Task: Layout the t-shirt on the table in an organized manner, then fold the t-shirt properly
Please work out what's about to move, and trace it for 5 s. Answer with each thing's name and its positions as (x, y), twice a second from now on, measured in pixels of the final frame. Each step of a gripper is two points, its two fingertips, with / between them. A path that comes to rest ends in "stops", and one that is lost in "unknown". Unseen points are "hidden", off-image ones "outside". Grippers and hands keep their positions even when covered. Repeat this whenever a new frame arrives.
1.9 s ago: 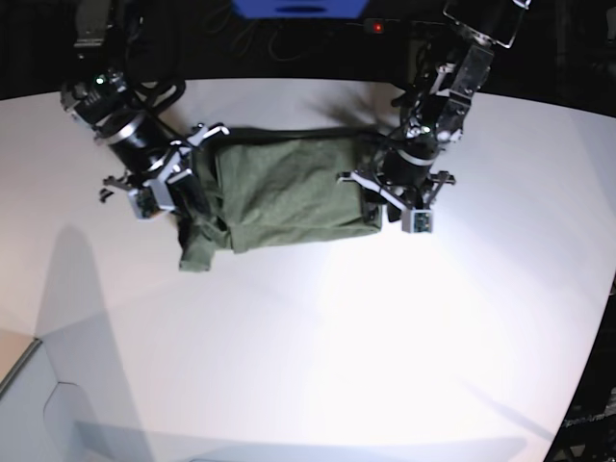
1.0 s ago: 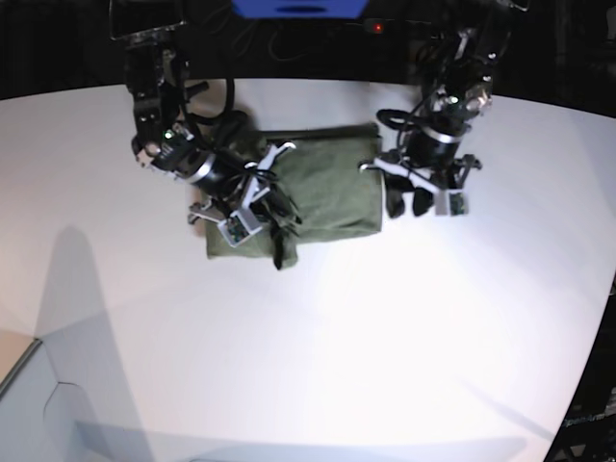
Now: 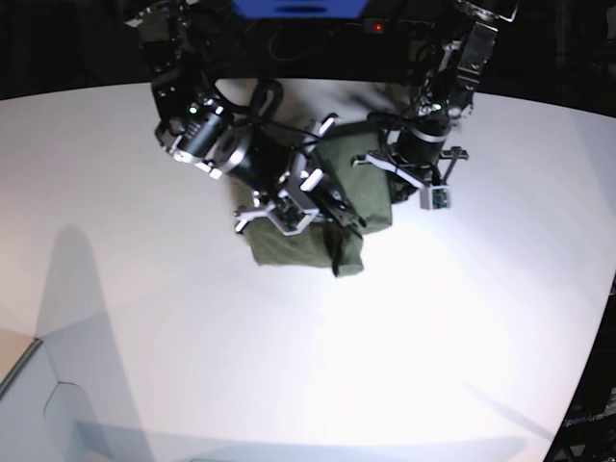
olive green t-shirt: (315, 198) (315, 196) (315, 190) (316, 187) (318, 185) (319, 183) (319, 183) (319, 183) (315, 184) (306, 186) (297, 189)
robot's left gripper: (392, 201)/(391, 201) (394, 200)/(394, 200) (398, 201)/(398, 201) (400, 203)/(400, 203) (479, 197)/(479, 197) (483, 199)/(482, 199) (486, 210)/(486, 210) (433, 197)/(411, 212) (412, 189)/(377, 209) (393, 177)/(357, 195) (360, 191)/(341, 199)
robot's right gripper: (348, 214)/(343, 219) (359, 217)/(355, 221) (356, 198)/(353, 203) (372, 184)/(349, 217) (311, 208)/(284, 233) (332, 161)/(326, 168) (342, 146)/(336, 154) (263, 163)/(256, 170) (241, 166)/(234, 173) stops

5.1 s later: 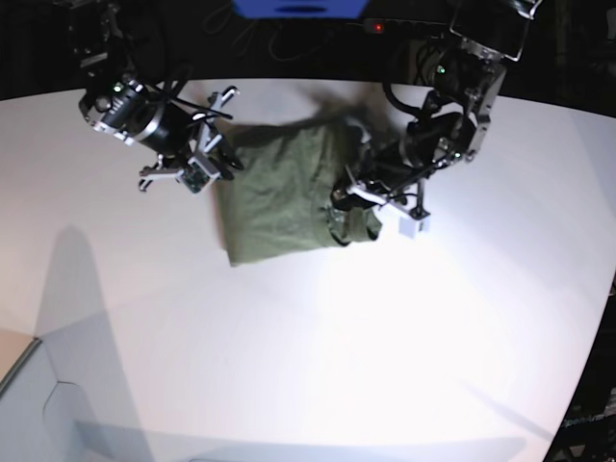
olive green t-shirt: (295, 190) (292, 216) (266, 227) (219, 205) (201, 197) (196, 189) (204, 203) stops
robot's left gripper: (348, 194)/(336, 199) (331, 217)/(324, 218) (306, 272)/(298, 267) (247, 261)/(244, 253) (205, 242)/(205, 233) (208, 245)/(209, 236) (178, 278)/(181, 247) (286, 381)/(269, 351) (470, 288)/(443, 270) (491, 236)/(464, 220) (474, 223)/(465, 218)
robot's right gripper: (241, 171)/(234, 178) (139, 205)/(131, 210) (45, 174)/(37, 174) (13, 133)/(6, 131) (11, 116)/(3, 115) (11, 118)/(3, 116) (20, 125)/(13, 124) (51, 168)/(43, 167) (139, 202)/(131, 203) (148, 165)/(141, 166) (76, 174)/(69, 173)

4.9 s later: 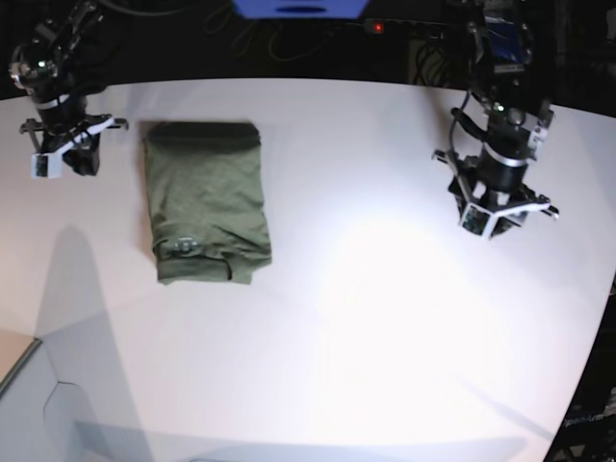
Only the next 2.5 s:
robot's left gripper: (486, 235)/(465, 224) (433, 171)/(433, 171) (412, 83)/(412, 83) (397, 20)/(397, 20) outside (439, 14)/(439, 14)
robot's right gripper: (96, 174)/(89, 174) (21, 109)/(15, 106) (43, 39)/(38, 35) (99, 8)/(95, 5) outside outside

